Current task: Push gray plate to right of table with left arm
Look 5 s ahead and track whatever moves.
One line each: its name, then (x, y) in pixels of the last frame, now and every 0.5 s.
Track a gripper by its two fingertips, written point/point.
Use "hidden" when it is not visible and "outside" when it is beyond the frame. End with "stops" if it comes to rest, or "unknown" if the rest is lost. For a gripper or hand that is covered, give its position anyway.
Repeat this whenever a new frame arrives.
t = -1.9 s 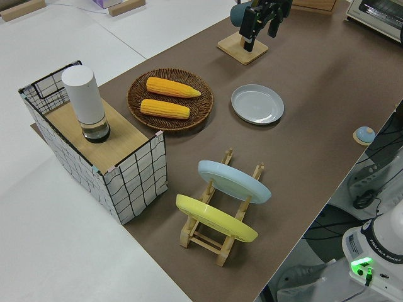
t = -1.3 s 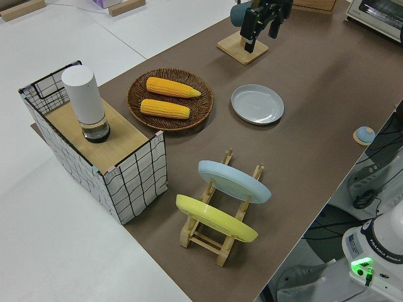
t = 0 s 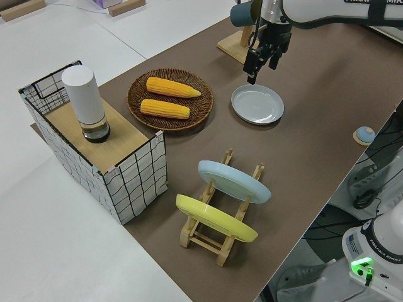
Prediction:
robot's left gripper: (270, 69)/(250, 83) (265, 80)/(246, 94) (260, 86)/(243, 101) (258, 95)/(241, 109) (256, 108)/(240, 122) (256, 111)/(242, 126) (255, 114)/(241, 130) (254, 117)/(241, 132) (249, 121)/(243, 128) (247, 120)/(246, 121) (247, 119)/(247, 119)

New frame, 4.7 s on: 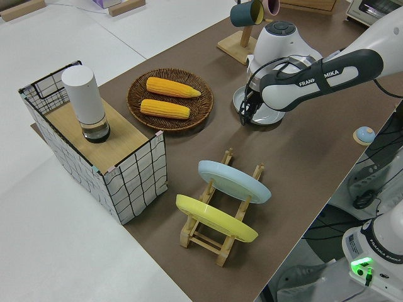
gray plate: (259, 104) (267, 101) (275, 97) (286, 90) (299, 84) (311, 79) (323, 73) (332, 65) (338, 62) stops
robot's left gripper: (247, 120)/(246, 121) (249, 118)/(249, 118) (260, 112)/(260, 112) (274, 105)/(274, 105) (287, 99)/(287, 99) (300, 93)/(300, 94) (315, 86)/(315, 87) (325, 78)/(325, 79) (331, 75)/(331, 75) (332, 74)/(331, 77) (335, 68)/(329, 82)

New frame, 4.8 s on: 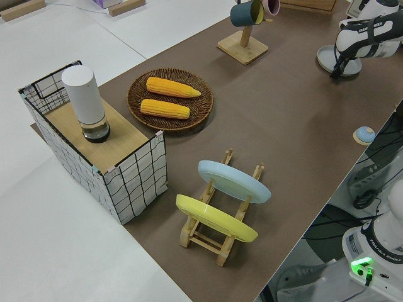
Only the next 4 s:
robot's left gripper: (334, 70)/(330, 80) (335, 68)/(329, 83) (327, 68)/(319, 81) (315, 66)/(306, 78) (302, 63)/(290, 76) (290, 65)/(274, 79) (281, 65)/(263, 78) (269, 65)/(247, 79) (265, 47)/(243, 60)

